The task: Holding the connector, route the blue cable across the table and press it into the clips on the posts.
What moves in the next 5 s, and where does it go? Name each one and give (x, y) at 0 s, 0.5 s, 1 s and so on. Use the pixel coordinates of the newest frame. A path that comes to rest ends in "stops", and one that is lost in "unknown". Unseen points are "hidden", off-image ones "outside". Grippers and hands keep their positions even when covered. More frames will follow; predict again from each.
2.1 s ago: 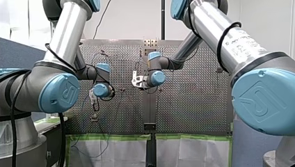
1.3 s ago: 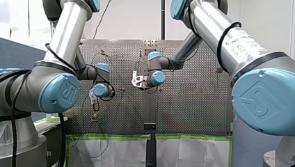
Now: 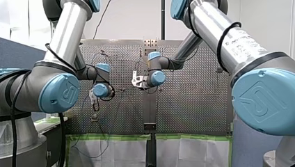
robot's left gripper: (113, 91) (113, 91) (113, 91) (113, 91) (113, 91) (113, 91) (114, 93) (115, 94) (115, 94) (115, 94) (107, 88)
robot's right gripper: (141, 87) (141, 87) (141, 87) (141, 87) (141, 87) (141, 87) (141, 88) (142, 88) (140, 97) (142, 106) (144, 94)

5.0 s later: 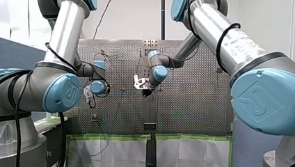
robot's left gripper: (107, 88) (109, 91) (110, 97) (113, 90) (113, 88) (123, 84) (132, 88) (132, 90) (134, 90) (132, 89) (132, 86)
robot's right gripper: (144, 94) (145, 91) (144, 88) (142, 88) (143, 88) (144, 88) (146, 89) (146, 88) (146, 88) (146, 88) (147, 79)

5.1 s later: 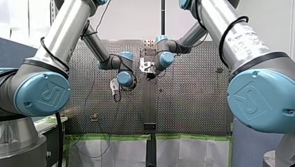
blue cable with connector: (107, 107) (108, 103) (110, 96) (111, 94) (111, 93) (112, 93) (113, 91) (114, 87) (115, 85) stops
robot's left gripper: (132, 84) (133, 74) (133, 61) (131, 52) (132, 54) (132, 54) (131, 56) (132, 57) (132, 60) (132, 62) (136, 57)
robot's right gripper: (148, 77) (151, 70) (153, 60) (153, 53) (154, 51) (155, 53) (158, 50) (161, 52) (163, 54) (164, 54) (165, 54)

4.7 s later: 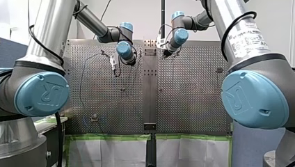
robot's left gripper: (133, 61) (138, 54) (146, 49) (145, 48) (147, 47) (149, 53) (150, 57) (148, 55) (150, 54) (150, 59) (149, 65)
robot's right gripper: (165, 54) (166, 54) (167, 54) (167, 54) (167, 54) (167, 54) (168, 54) (168, 54) (167, 55) (166, 58) (166, 65)

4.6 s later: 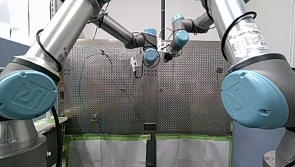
blue cable with connector: (117, 84) (118, 85) (118, 85) (118, 86) (120, 86) (121, 87) (121, 86) stops
robot's left gripper: (150, 60) (149, 66) (149, 72) (150, 83) (148, 93) (150, 98) (153, 91) (154, 89) (153, 92) (152, 88) (151, 88)
robot's right gripper: (165, 59) (166, 66) (169, 75) (169, 78) (171, 87) (176, 93) (178, 91) (178, 91) (178, 90) (180, 91) (182, 87)

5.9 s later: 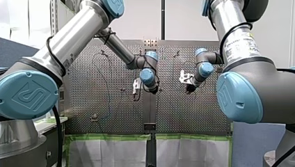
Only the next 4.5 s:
robot's left gripper: (156, 89) (164, 87) (173, 88) (172, 93) (176, 85) (177, 90) (176, 95) (177, 93) (173, 85) (174, 74)
robot's right gripper: (187, 90) (193, 91) (194, 85) (196, 85) (196, 86) (196, 86) (196, 85) (196, 85) (196, 75) (195, 64)

